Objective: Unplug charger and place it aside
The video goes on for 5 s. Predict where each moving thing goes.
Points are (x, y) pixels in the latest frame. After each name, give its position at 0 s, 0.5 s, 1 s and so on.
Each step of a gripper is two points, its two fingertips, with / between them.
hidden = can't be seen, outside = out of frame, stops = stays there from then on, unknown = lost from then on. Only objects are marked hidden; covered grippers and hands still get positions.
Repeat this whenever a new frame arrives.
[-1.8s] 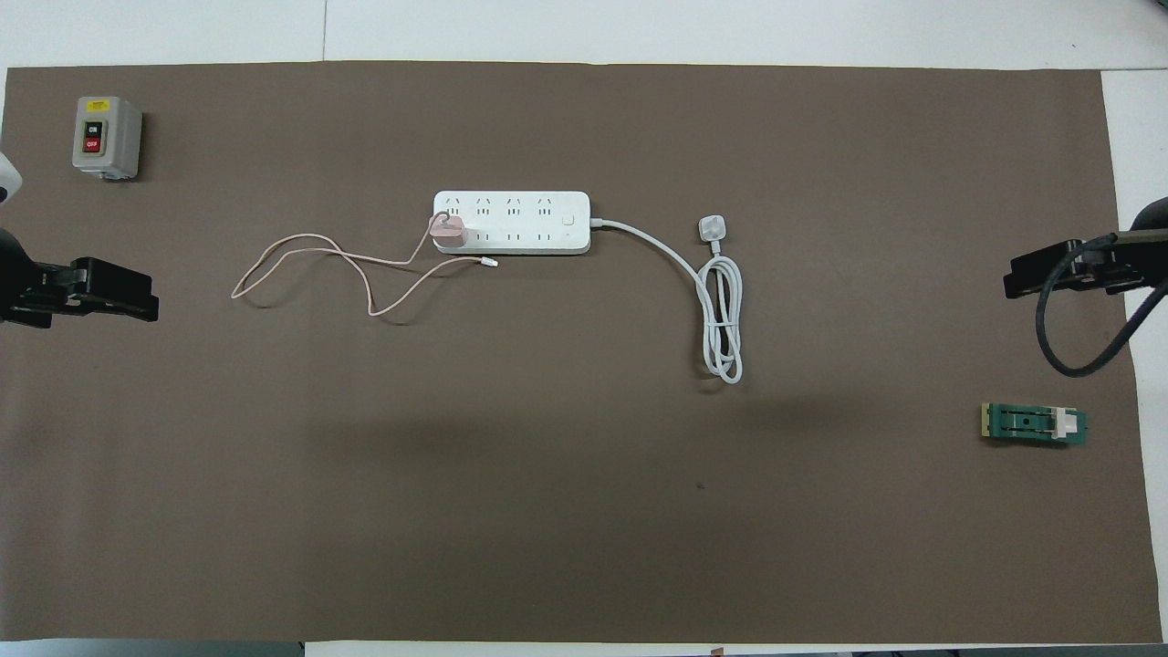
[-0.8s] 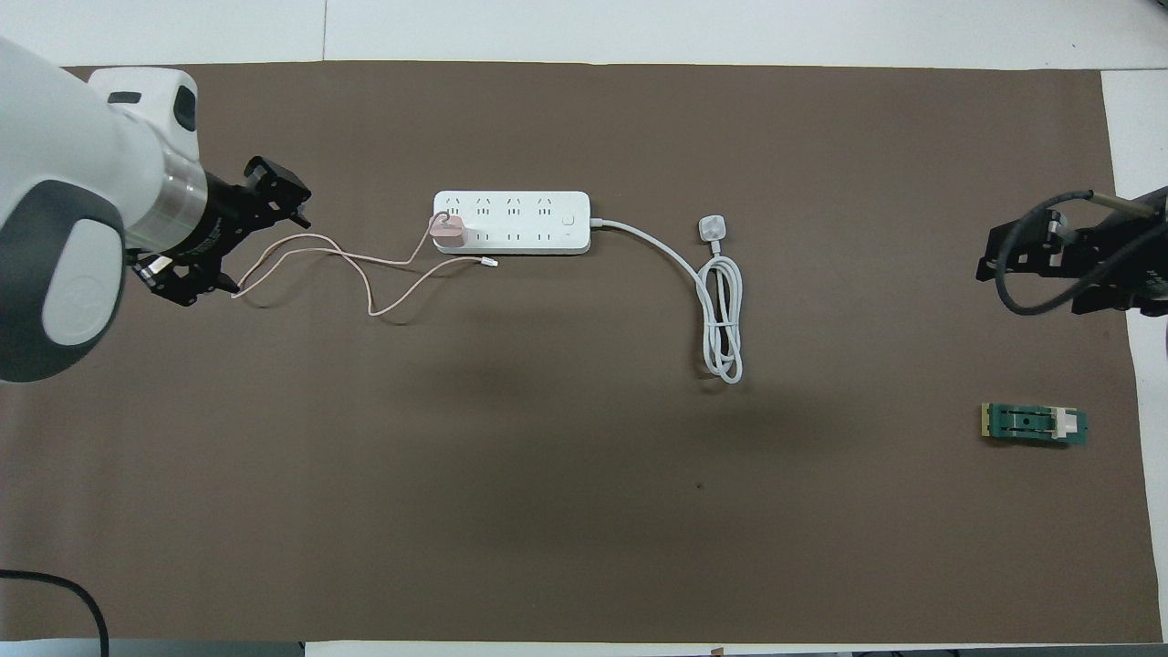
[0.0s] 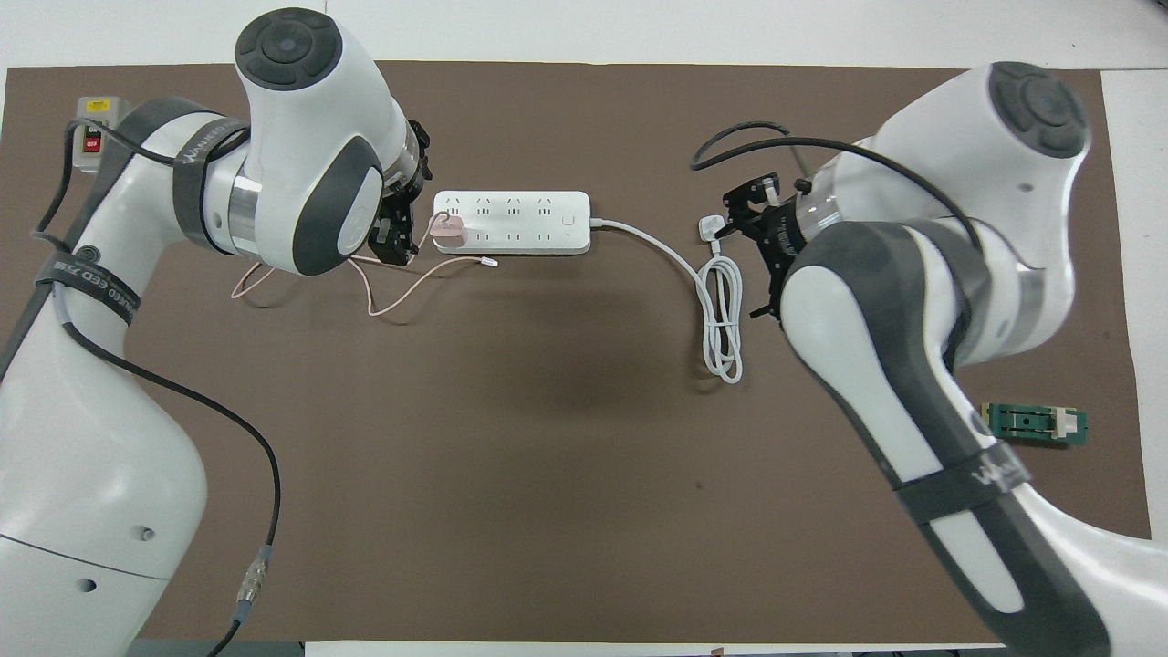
pink charger with cable: (449, 230) (449, 230) (449, 230) (449, 230) (449, 230) (449, 230) (449, 230) (449, 230) (449, 230) (441, 226) (417, 231)
robot's left gripper: (422, 178)/(409, 246) (451, 186)/(443, 250) (447, 190)/(438, 253) (446, 203)/(440, 246) (445, 218)/(442, 238) (446, 218)/(442, 239) (446, 218)/(443, 239) (446, 218)/(443, 239) (446, 218)/(443, 239) (442, 213)/(438, 235) (411, 210)/(402, 233)
robot's right gripper: (761, 307)/(727, 236) (657, 295)/(641, 228) (622, 274)/(610, 211) (603, 260)/(594, 198) (597, 262)/(589, 201) (586, 253)/(582, 192) stops

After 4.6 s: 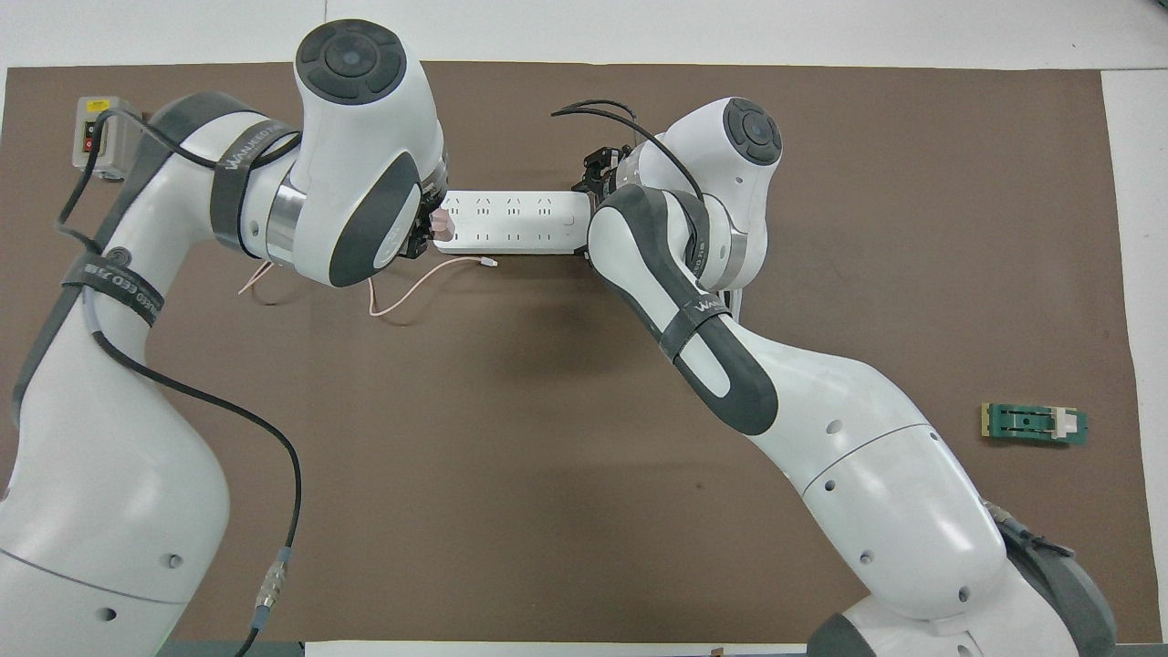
pink charger with cable: (438, 224) (408, 236) (353, 271) (267, 339) (277, 384) (271, 409) (260, 413) stops
robot's left gripper: (432, 210)/(427, 232) (407, 219)/(394, 240) (369, 267)/(344, 277) (273, 342)/(247, 348) (301, 392)/(277, 395) (286, 396)/(237, 400) (223, 377)/(150, 385) (126, 309)/(34, 321) (46, 261)/outside (63, 270)/outside (132, 291)/(28, 295)
robot's right gripper: (582, 248)/(579, 193) (582, 248)/(579, 193) (582, 248)/(579, 193) (584, 249)/(580, 188) (603, 234)/(595, 171) (703, 228)/(673, 161) (863, 240)/(811, 174) (985, 262)/(913, 207) (1064, 284)/(971, 253) (1100, 303)/(994, 291) (1109, 297)/(1005, 296)

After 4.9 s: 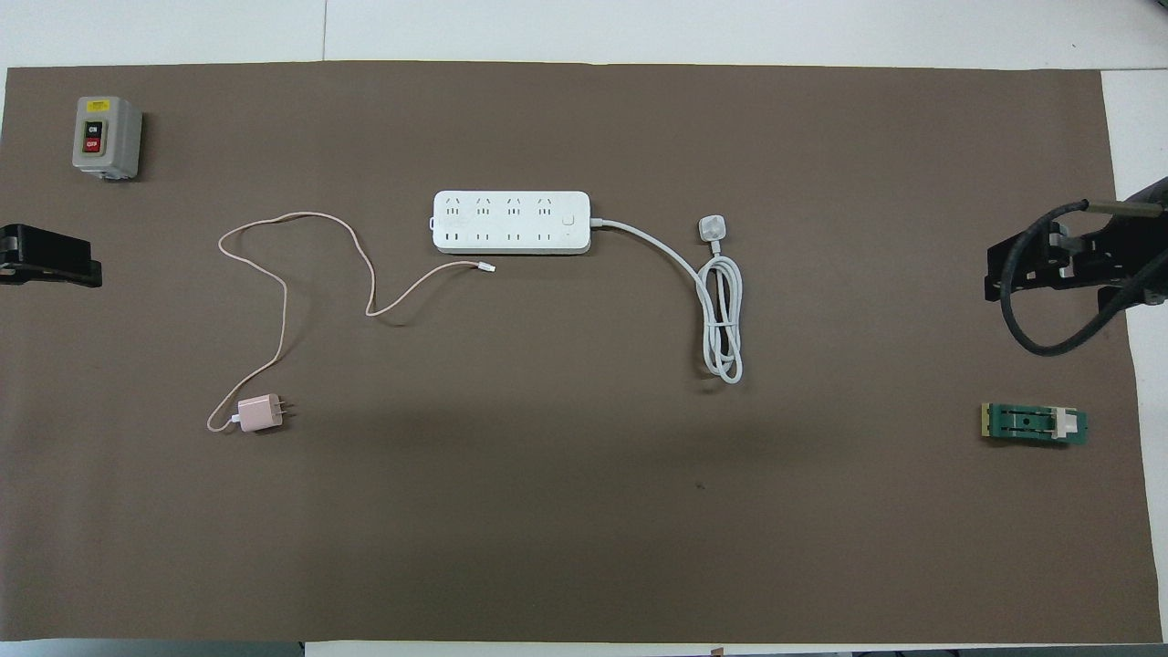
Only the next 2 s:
robot's left gripper: (122, 283)/(17, 289) (159, 316)/(56, 318) (167, 325)/(65, 325) stops
robot's right gripper: (1103, 295)/(997, 291) (1130, 315)/(1024, 316) (1116, 295)/(1012, 302) (1118, 291)/(1016, 297) (1125, 292)/(1022, 298)

